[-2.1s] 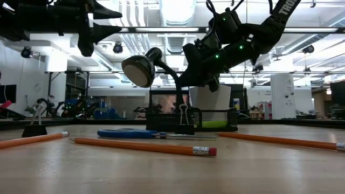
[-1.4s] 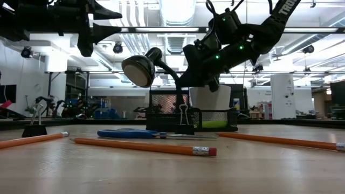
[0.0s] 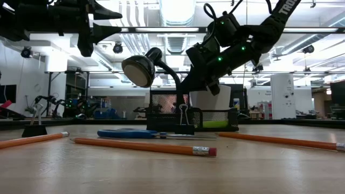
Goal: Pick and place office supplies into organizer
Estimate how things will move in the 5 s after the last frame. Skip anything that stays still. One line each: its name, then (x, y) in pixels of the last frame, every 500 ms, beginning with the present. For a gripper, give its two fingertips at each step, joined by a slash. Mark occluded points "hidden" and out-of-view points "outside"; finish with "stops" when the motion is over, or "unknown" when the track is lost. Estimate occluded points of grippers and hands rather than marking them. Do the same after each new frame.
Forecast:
black pen: (172, 92) (172, 92) (172, 92) (172, 92) (168, 107) stops
robot's right gripper: (178, 93)/(178, 94) (178, 94)/(178, 95) (178, 95)/(179, 95) (178, 95)/(179, 95) (178, 94)/(180, 96) (177, 90)/(179, 92) (184, 69)/(186, 71) (202, 60)/(205, 64) (212, 33)/(215, 40) (264, 49)/(271, 55) (335, 71)/outside

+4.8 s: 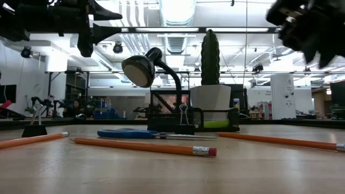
black pen: hidden hidden hidden hidden hidden hidden (344, 133) (339, 130) (320, 113) (274, 85) (234, 65)
robot's right gripper: (314, 67)/(324, 71) outside outside outside outside outside outside outside (317, 115)/(319, 115) (254, 81)/(255, 82) (225, 63)/(226, 65)

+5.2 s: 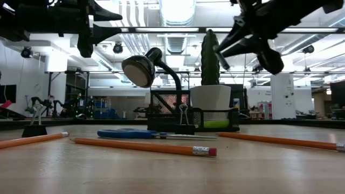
black pen: (221, 58) (205, 55) (197, 50) (191, 38) (182, 49) (173, 65) (163, 80) (167, 91) (170, 97) (170, 97) (169, 100)
robot's right gripper: (215, 55)/(216, 57) (202, 54)/(202, 56) (193, 46)/(193, 47) (187, 32)/(187, 33) (172, 49)/(173, 49) (157, 70)/(157, 70) (162, 83)/(163, 83) (164, 93)/(165, 93) (168, 97)/(168, 97) stops

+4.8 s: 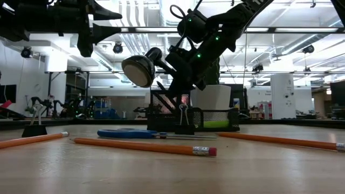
black pen: (170, 98) (168, 103) stops
robot's right gripper: (167, 98)/(167, 99) (166, 98)/(168, 99) (166, 96)/(168, 96) (172, 67)/(174, 68) (236, 71)/(239, 73) (329, 95)/(337, 96) outside outside outside outside outside

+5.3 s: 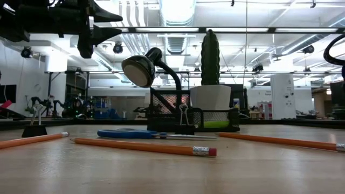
black pen: hidden hidden hidden hidden hidden (237, 52) (222, 39) (202, 34) (179, 53) (167, 72) (169, 80)
robot's right gripper: outside outside outside outside (312, 105)/(312, 105) (252, 65)/(253, 65) (217, 44)/(217, 45) (203, 32)/(203, 33) (173, 54)/(173, 54) (164, 75)/(164, 75) (169, 84)/(169, 84)

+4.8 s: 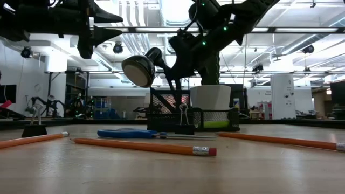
black pen: (169, 80) (169, 80) (168, 89) (170, 95) (172, 98) (172, 102) stops
robot's right gripper: (167, 80)/(167, 80) (170, 87)/(170, 87) (168, 90)/(168, 90) (170, 97)/(170, 97) (171, 97)/(171, 97) (169, 94)/(171, 96) (162, 81)/(165, 84) (177, 76)/(182, 79) (211, 75)/(218, 79) (235, 77)/(245, 81) (242, 90)/(253, 94)

